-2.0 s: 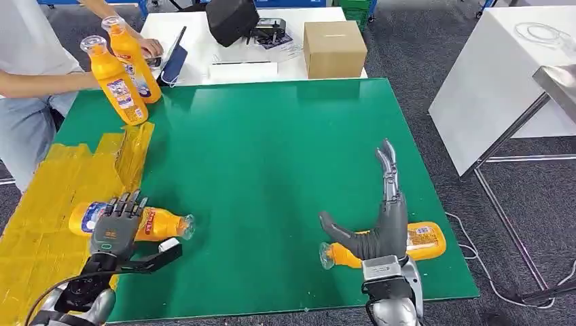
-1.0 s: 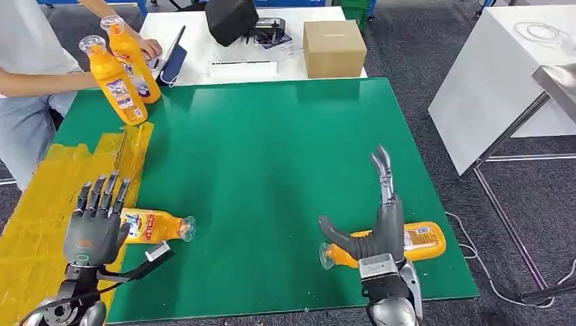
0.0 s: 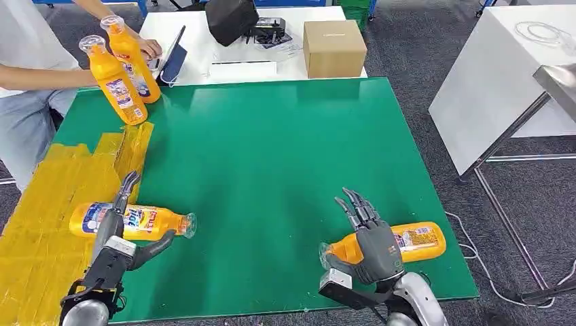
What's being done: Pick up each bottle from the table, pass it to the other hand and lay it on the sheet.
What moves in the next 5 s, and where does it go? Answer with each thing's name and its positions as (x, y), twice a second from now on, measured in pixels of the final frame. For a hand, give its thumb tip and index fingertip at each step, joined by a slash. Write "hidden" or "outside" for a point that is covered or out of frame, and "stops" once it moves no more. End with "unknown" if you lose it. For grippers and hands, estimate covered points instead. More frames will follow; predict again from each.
orange detergent bottle: (130, 222) (130, 222) (130, 222) (130, 222) (128, 222) (120, 225) (107, 222) (76, 178) (76, 134) (85, 93) (91, 69)
orange detergent bottle: (385, 246) (385, 246) (385, 246) (385, 246) (385, 246) (385, 246) (382, 239) (379, 234) (375, 212) (371, 185) (341, 174)
left robot hand: (173, 232)/(138, 175) (184, 233)/(149, 174) (186, 234)/(153, 173) (193, 235)/(163, 171) (197, 236)/(168, 172) (199, 238)/(172, 174) (201, 239)/(175, 175) (202, 240)/(178, 177) (218, 246)/(199, 181) (238, 254)/(225, 186) (253, 254)/(241, 189)
right robot hand: (327, 257)/(336, 198) (354, 260)/(358, 204) (363, 262)/(366, 206) (381, 270)/(383, 215) (392, 271)/(394, 219) (397, 267)/(397, 217) (396, 259)/(397, 216) (393, 255)/(395, 214) (379, 235)/(395, 200) (361, 211)/(395, 184) (328, 206)/(366, 178)
human hand on the left: outside outside (94, 63)/(101, 74) (91, 163)/(81, 182) (94, 176)/(87, 199) (96, 200)/(79, 217) (73, 206)/(58, 226) (42, 149)/(42, 170) (51, 111)/(57, 130) (71, 82)/(79, 98) (85, 68)/(95, 81)
human hand on the right: (147, 54)/(156, 57) (179, 37)/(190, 35) (178, 45)/(192, 41) stops

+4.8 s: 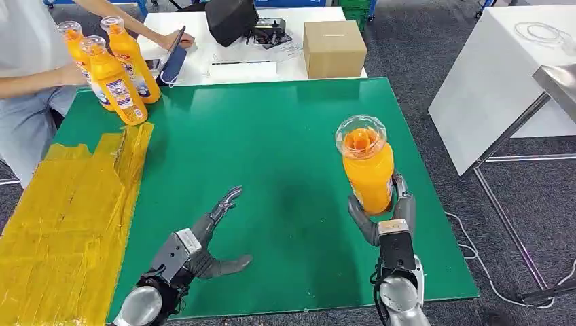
orange detergent bottle: (368, 168) (300, 184) (252, 199) (240, 208) (242, 209) (237, 208) (204, 196) (172, 185) (141, 187) (122, 211) (113, 223)
left robot hand: (250, 258)/(241, 189) (256, 248)/(241, 188) (260, 242)/(239, 186) (257, 240)/(246, 172) (258, 236)/(243, 177) (252, 231)/(235, 179) (221, 217)/(210, 170) (190, 204)/(185, 160) (161, 203)/(162, 165) (142, 225)/(146, 188) (133, 237)/(139, 197)
right robot hand: (351, 197)/(395, 174) (293, 218)/(321, 185) (250, 237)/(271, 199) (246, 253)/(261, 210) (244, 254)/(262, 212) (247, 251)/(269, 209) (268, 239)/(300, 190) (289, 226)/(331, 170) (313, 216)/(364, 155) (328, 212)/(383, 153) (330, 212)/(384, 154)
human hand on the left: (83, 65)/(93, 79) (90, 73)/(98, 84) (94, 78)/(101, 86) stops

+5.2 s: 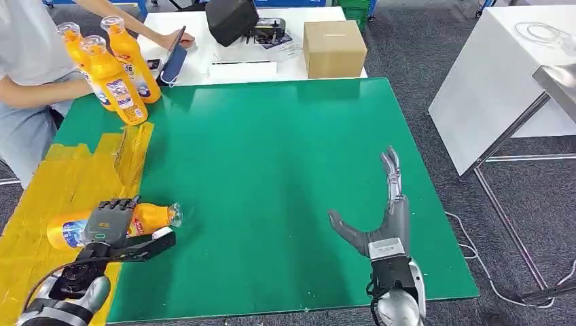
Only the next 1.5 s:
orange detergent bottle: (111, 224) (112, 219) (113, 215) (114, 211)
left robot hand: (131, 238)/(139, 196) (153, 237)/(145, 189) (175, 236)/(151, 182) (193, 235)/(157, 176)
right robot hand: (330, 213)/(383, 154) (331, 218)/(383, 160) (331, 224)/(383, 167) (331, 229)/(383, 172)
human hand on the left: (94, 79)/(101, 87) (79, 85)/(84, 94) (63, 91)/(67, 102) (51, 95)/(54, 107)

